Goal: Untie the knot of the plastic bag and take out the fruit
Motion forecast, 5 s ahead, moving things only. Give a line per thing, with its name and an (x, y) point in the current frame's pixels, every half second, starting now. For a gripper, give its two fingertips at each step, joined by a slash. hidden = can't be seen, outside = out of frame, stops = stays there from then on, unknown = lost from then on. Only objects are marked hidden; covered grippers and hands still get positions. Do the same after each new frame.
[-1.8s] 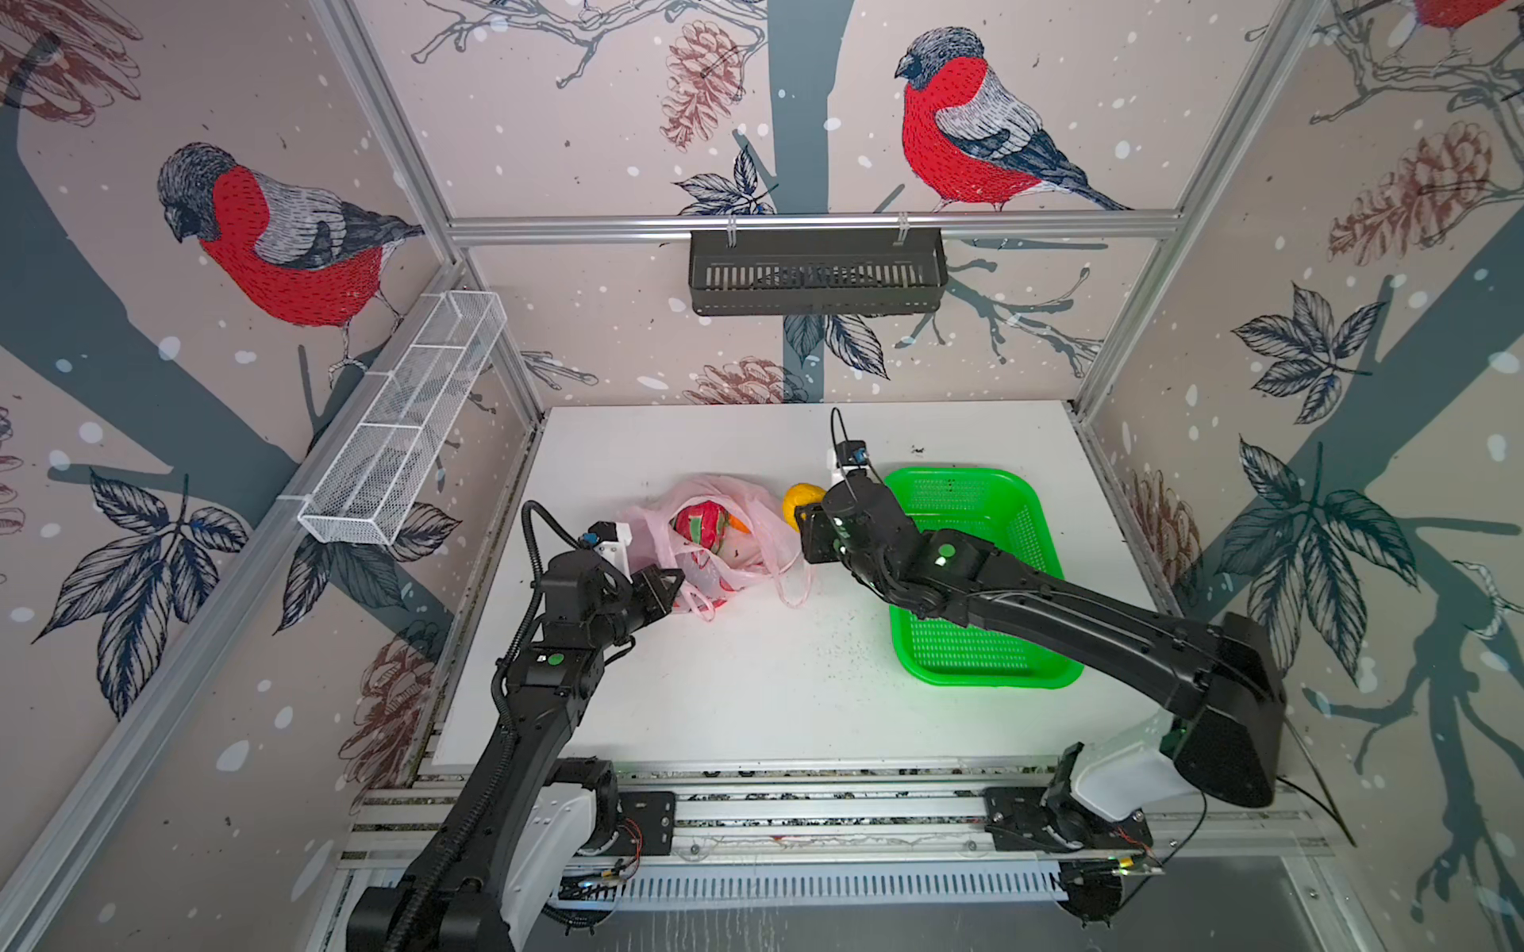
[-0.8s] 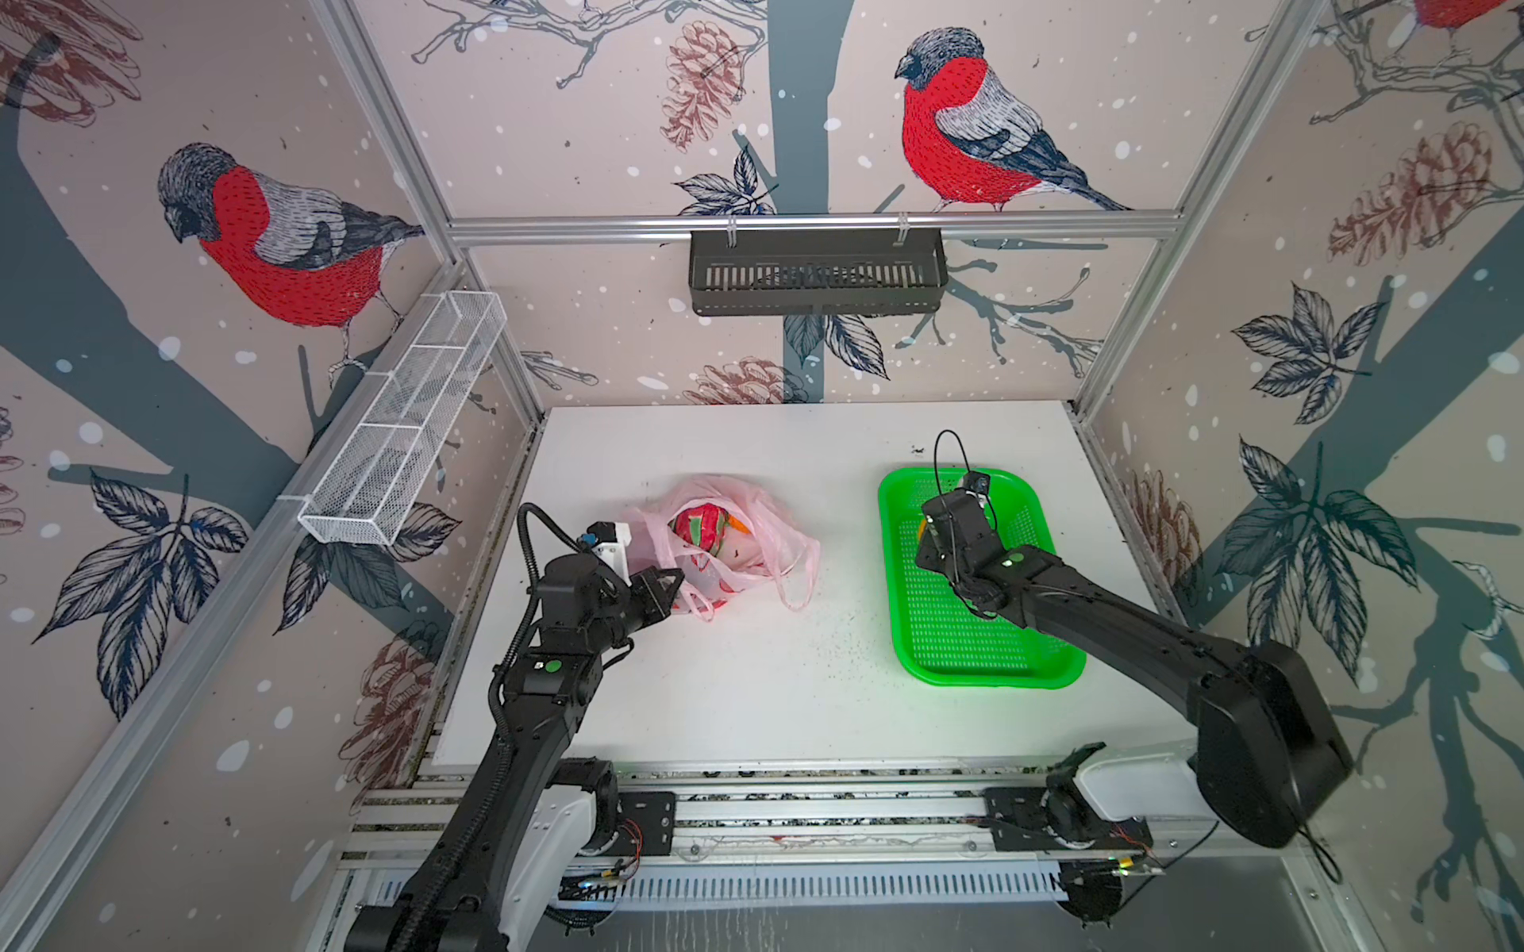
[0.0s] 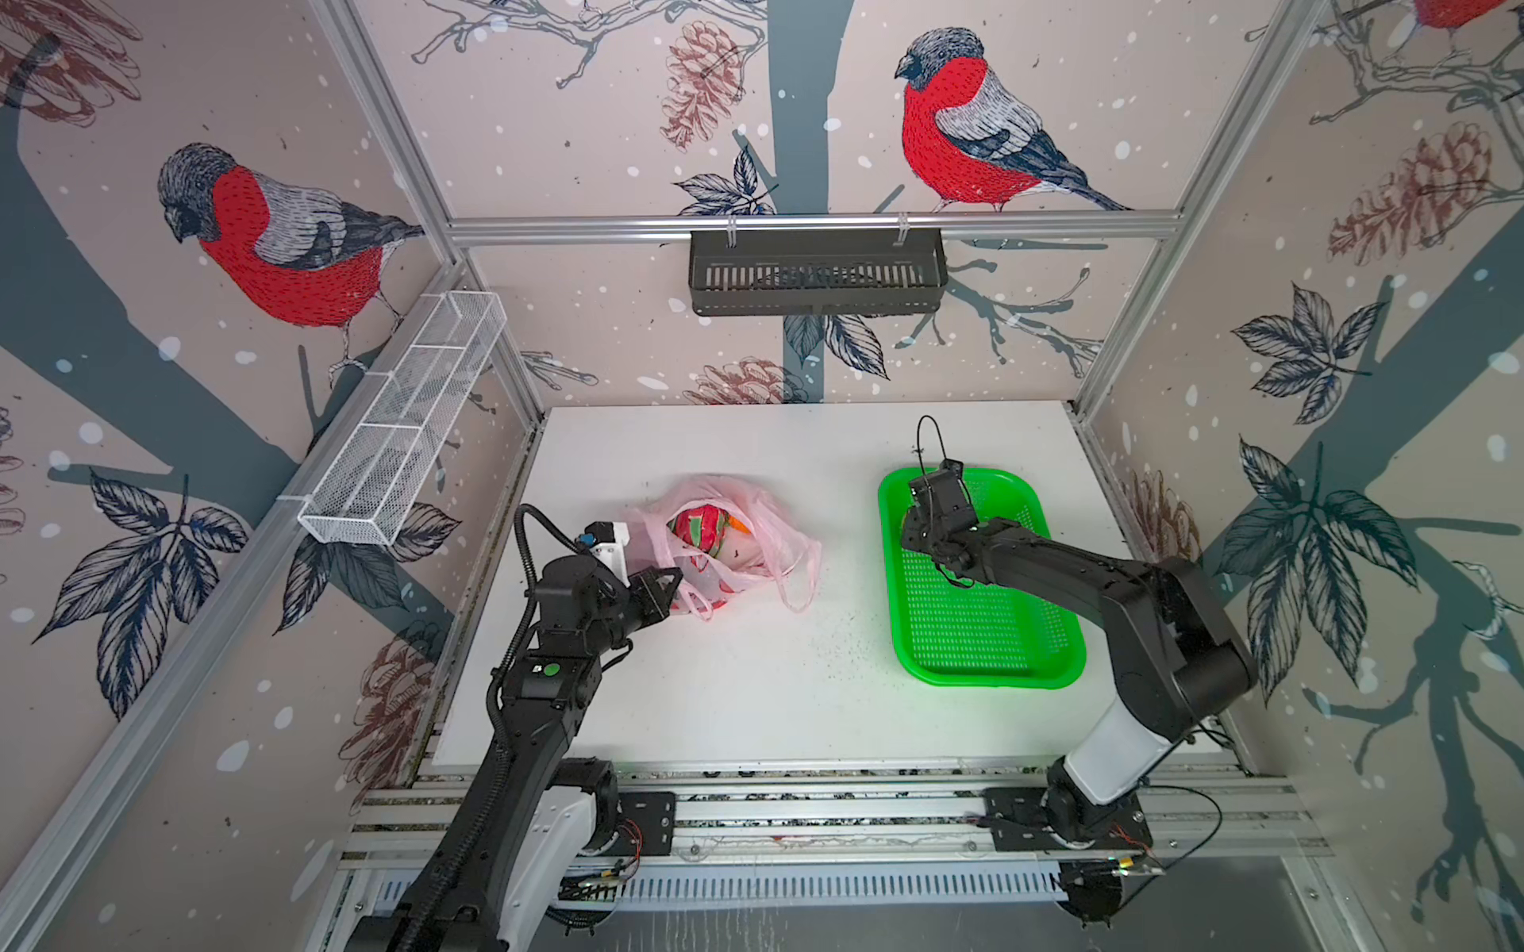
robot's left gripper: (679, 572)/(680, 571) (680, 573)/(680, 573) (680, 573)/(681, 573) (680, 573)/(680, 572) (680, 573)/(680, 572) (680, 573)/(681, 572) (680, 575)/(682, 574) (681, 574)/(682, 574) (679, 569)/(680, 569) (682, 591)/(683, 591) (687, 604)/(687, 603)
robot's right gripper: (912, 525)/(936, 531) (907, 524)/(936, 531) (900, 521)/(940, 530) (895, 518)/(942, 530) (890, 515)/(938, 526) (890, 516)/(938, 526) (893, 519)/(943, 529) (867, 506)/(917, 511) (754, 512)/(792, 507) (682, 567)/(710, 559) (695, 558)/(724, 553)

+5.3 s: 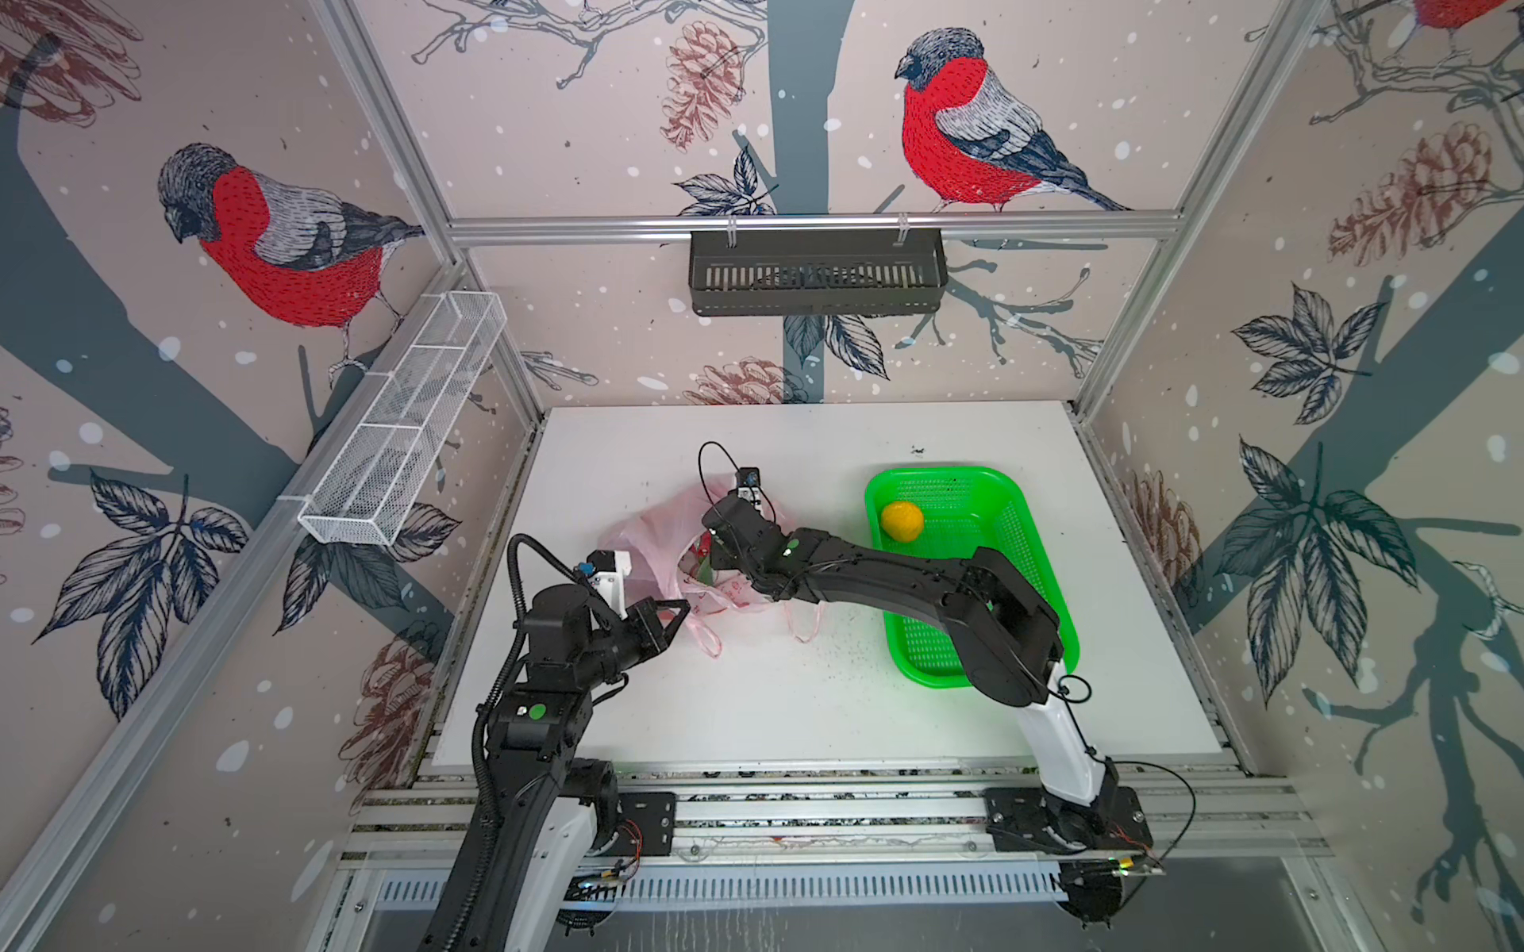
red and green dragon fruit: (705, 555) (710, 546) (710, 533) (712, 533) (715, 537) (720, 538) hidden hidden hidden (724, 535) (724, 530)
robot's left gripper: (687, 604)/(688, 604) (688, 591)/(689, 591) (689, 572)/(690, 571) (696, 577)/(697, 576) (702, 586)/(703, 586) (709, 595)/(710, 594) stops
robot's right gripper: (713, 533)/(743, 533) (732, 509)/(763, 513) (725, 499)/(760, 506) (722, 504)/(755, 511) (723, 494)/(758, 503) (726, 495)/(764, 508) (727, 491)/(763, 508) (733, 489)/(761, 505) (741, 493)/(759, 504) (740, 500)/(764, 512) (734, 511)/(760, 521)

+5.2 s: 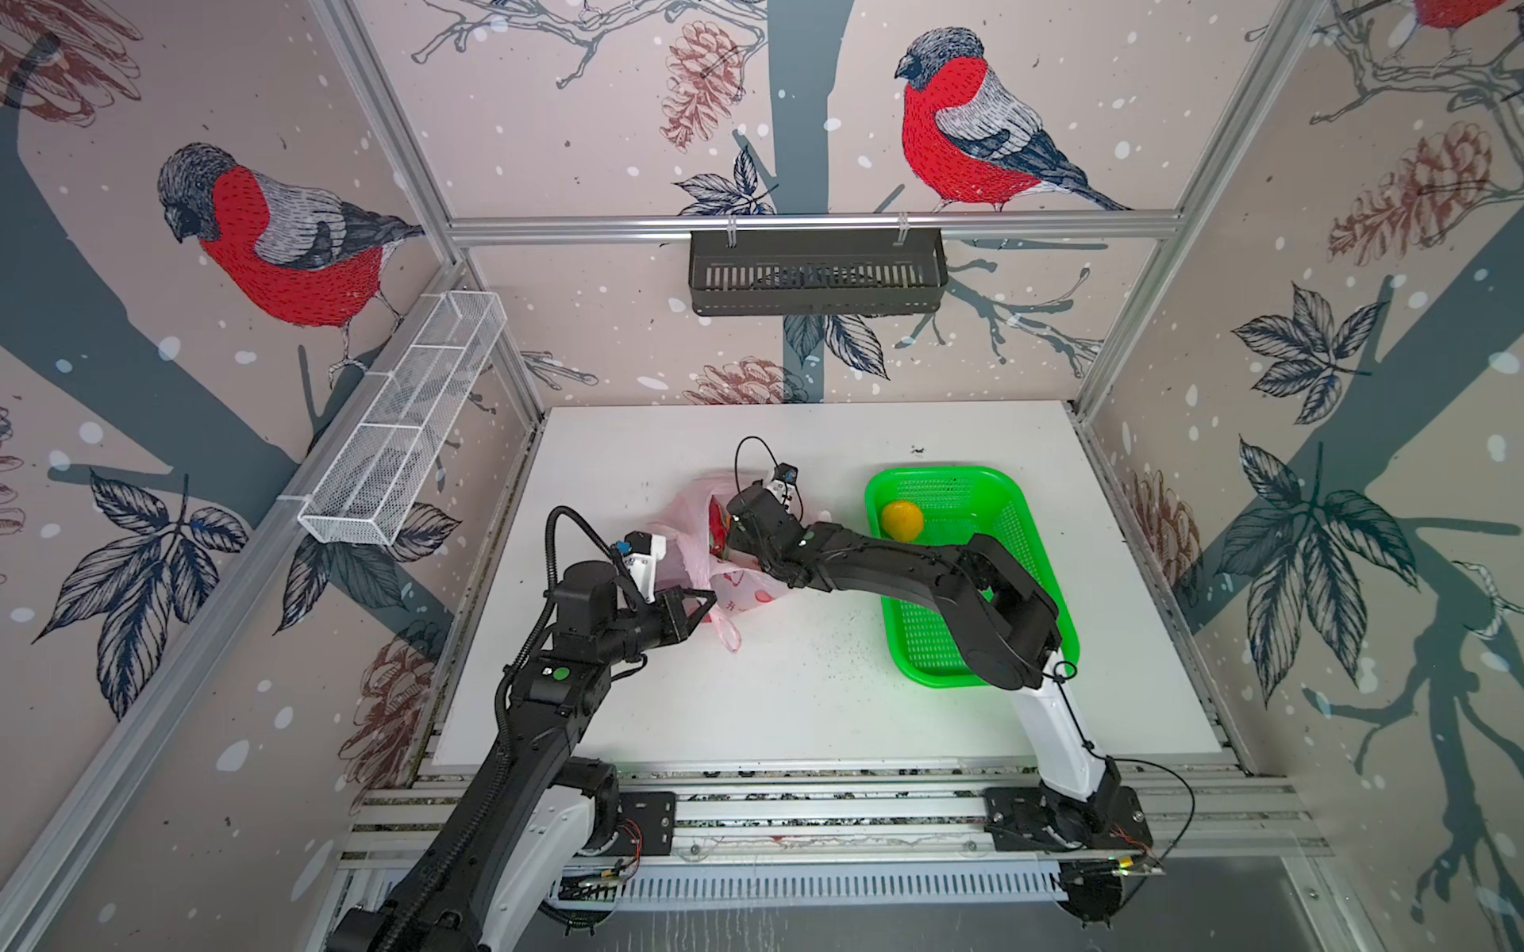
orange round fruit: hidden hidden (738, 531) (736, 524) (744, 509) (752, 494) (782, 475) (836, 456) (897, 460) (941, 500) hidden
red and green dragon fruit: (724, 528) (721, 528) (717, 524) (714, 519) (710, 516) (706, 513) stops
robot's left gripper: (714, 596)/(715, 596) (711, 600)/(712, 600) (709, 600)/(709, 600) (706, 595)/(706, 595) (704, 571)/(704, 571) (696, 553)/(697, 552) (690, 546)/(691, 546) (684, 545)/(685, 545) stops
robot's right gripper: (733, 519)/(760, 528) (735, 540)/(764, 542) (725, 533)/(755, 532) (722, 522)/(751, 521) (719, 512)/(748, 510) (729, 494)/(757, 492) (764, 473)/(793, 472) (812, 453)/(841, 454) (885, 455)/(916, 460) (930, 497)/(961, 506) (942, 516)/(972, 525)

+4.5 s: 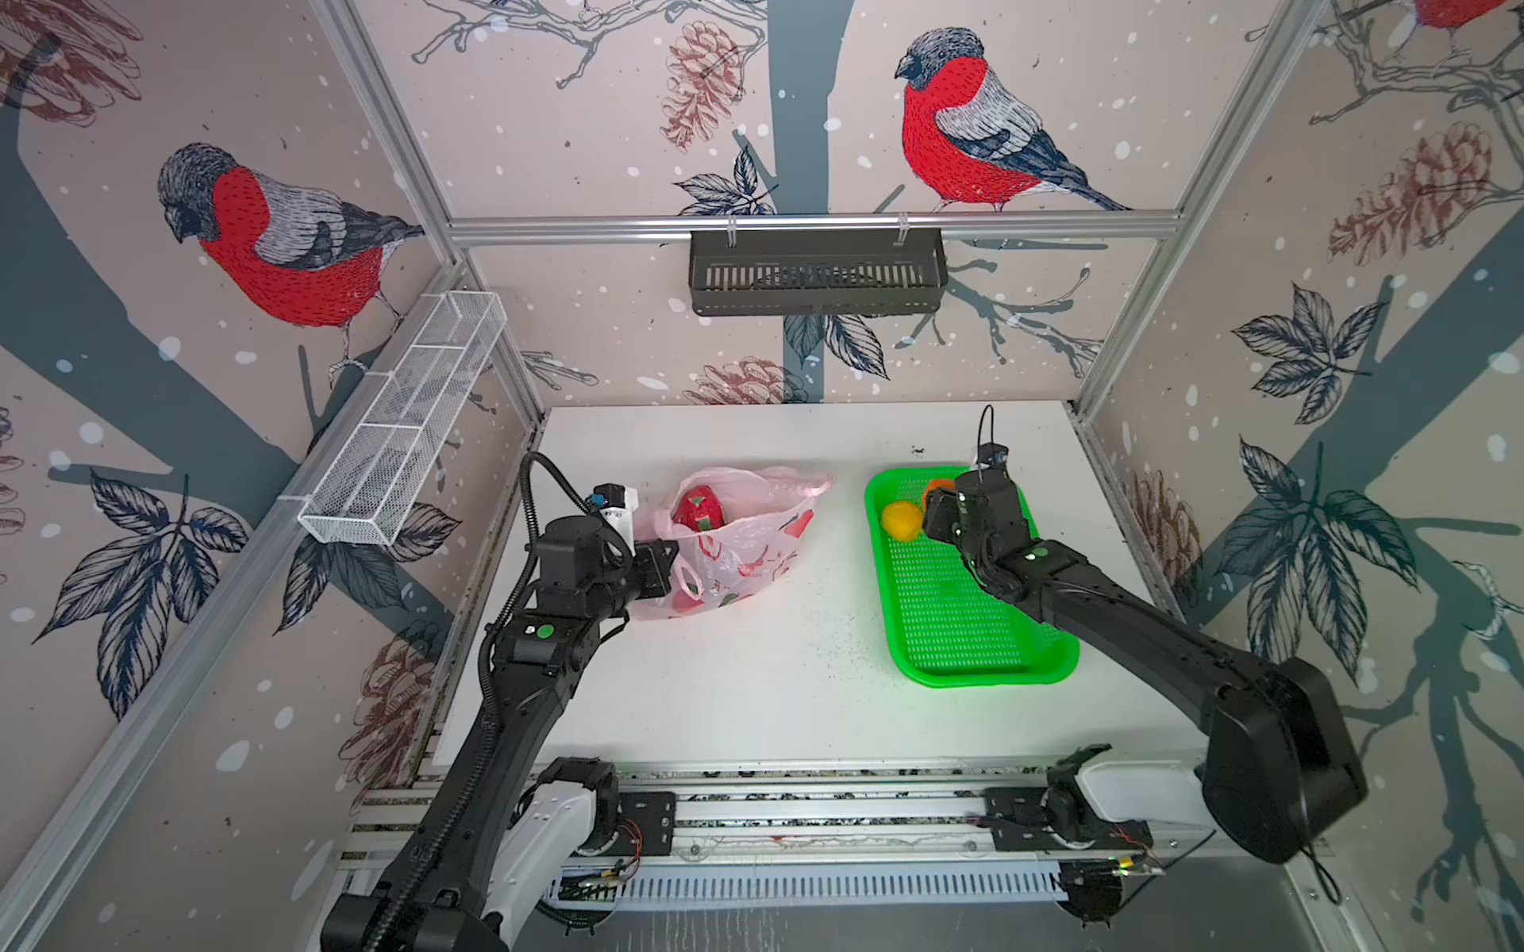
robot's left gripper: (676, 545)/(677, 544) (676, 552)/(677, 552) (676, 552)/(677, 552) (676, 553)/(677, 552) (676, 552)/(677, 552) (676, 551)/(677, 551) (675, 550)/(676, 550) (674, 548)/(676, 548) (675, 553)/(676, 553) (674, 574)/(675, 574) (676, 588)/(677, 588)
robot's right gripper: (930, 497)/(961, 506) (942, 516)/(972, 525) (939, 522)/(969, 531) (933, 515)/(962, 524) (931, 511)/(963, 521) (927, 511)/(967, 523) (927, 506)/(971, 520) (929, 487)/(975, 501) (830, 495)/(880, 491) (711, 536)/(746, 523) (690, 588)/(715, 576)

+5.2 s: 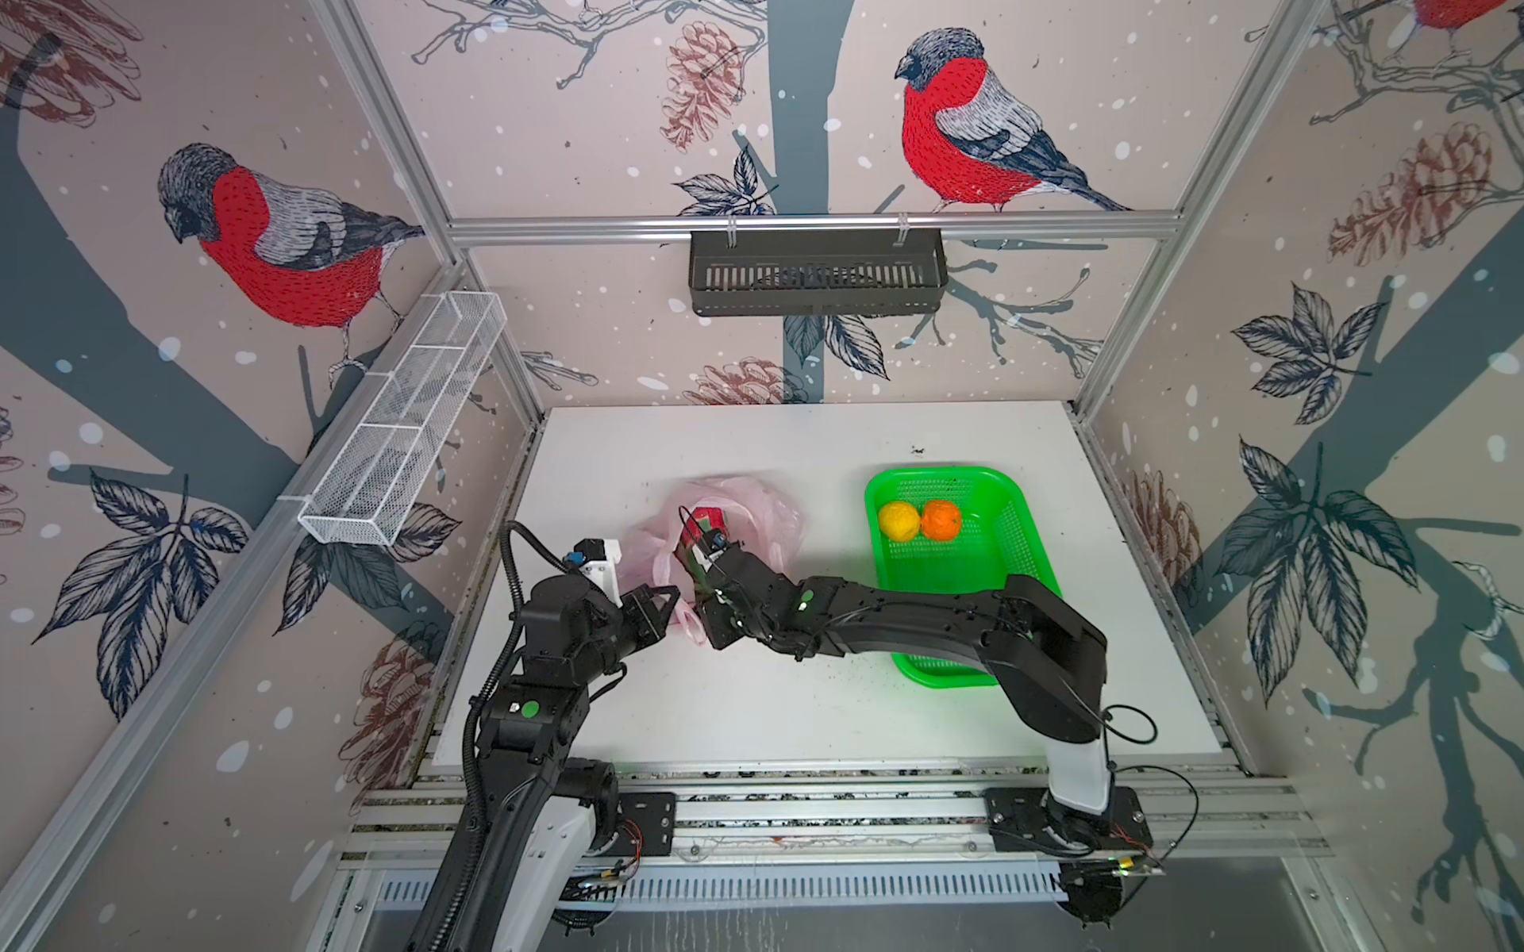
red and green dragon fruit: (700, 538) (699, 555) (693, 567) (696, 569) (698, 571) (701, 567) (708, 563) (723, 571) (733, 578) stops
robot's left gripper: (676, 590)/(677, 589) (663, 601)/(664, 600) (643, 611)/(644, 610) (642, 626)/(643, 625) (650, 630)/(651, 629) (653, 624)/(654, 623) stops
robot's right gripper: (694, 614)/(717, 602) (709, 638)/(730, 629) (700, 592)/(722, 583) (694, 568)/(714, 562) (689, 573)/(707, 567) (693, 565)/(697, 563) (704, 560)/(707, 559) (720, 587)/(723, 585) (739, 611)/(741, 610) (732, 614)/(752, 605) (710, 588)/(750, 570)

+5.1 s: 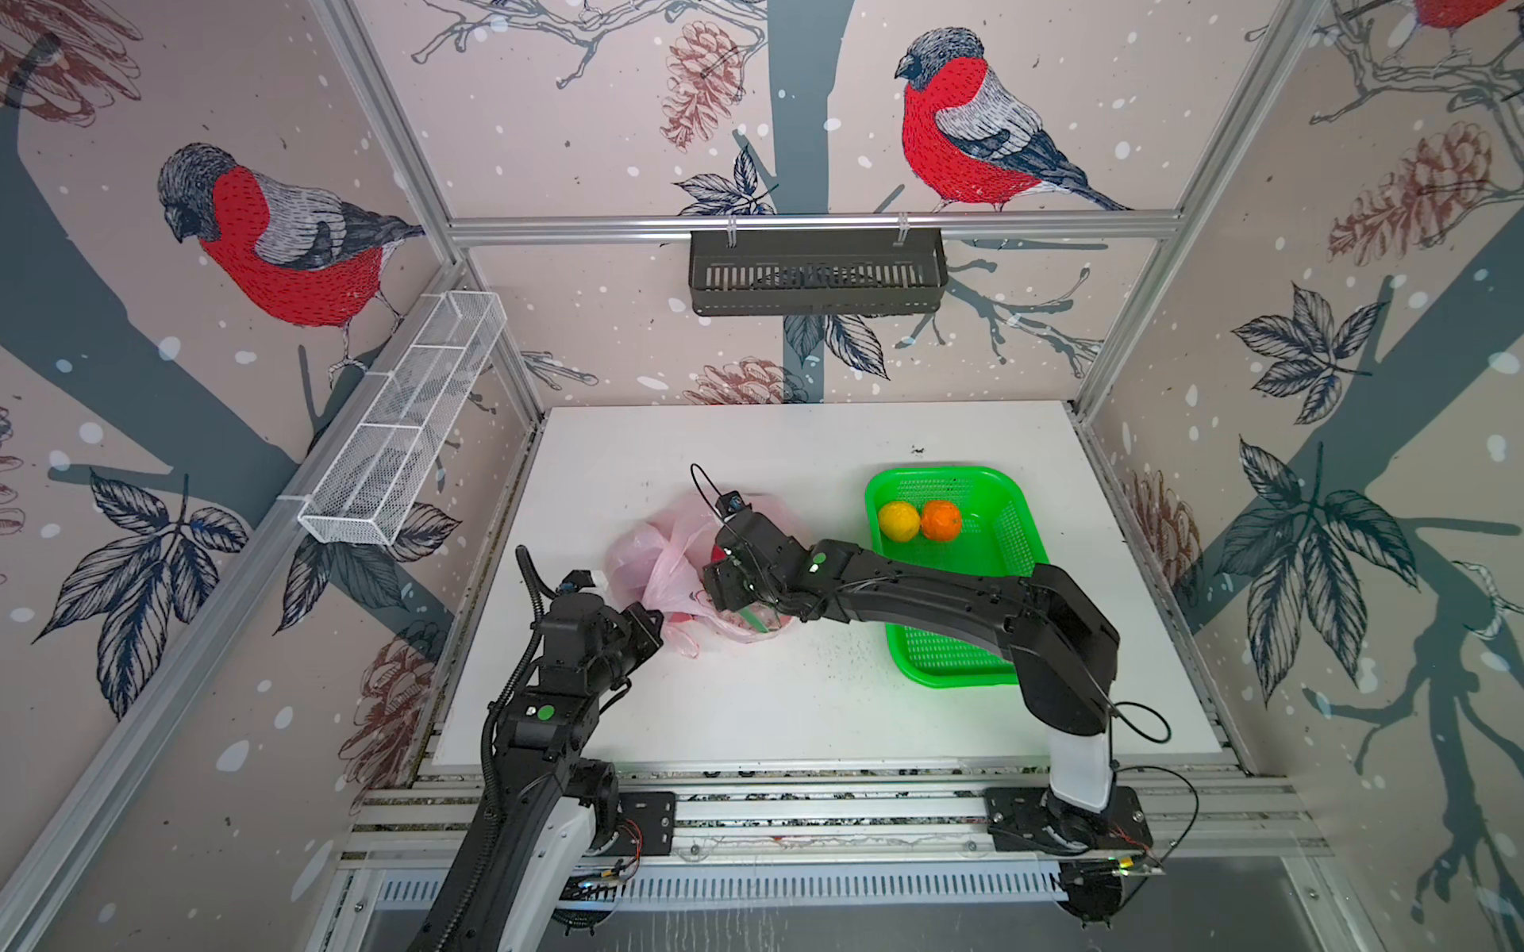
red and green dragon fruit: (741, 588) (742, 589) (744, 590) (743, 585) (737, 573) (733, 570) (736, 573) (736, 569) (740, 557) (744, 543) (748, 529)
robot's right gripper: (706, 578)/(748, 560) (706, 568)/(754, 549) (707, 575)/(758, 555) (705, 568)/(757, 554) (708, 558)/(752, 548) (723, 556)/(757, 548) (729, 564)/(764, 554) (735, 561)/(770, 551) (732, 551)/(768, 540) (736, 545)/(774, 534) (736, 533)/(774, 523)

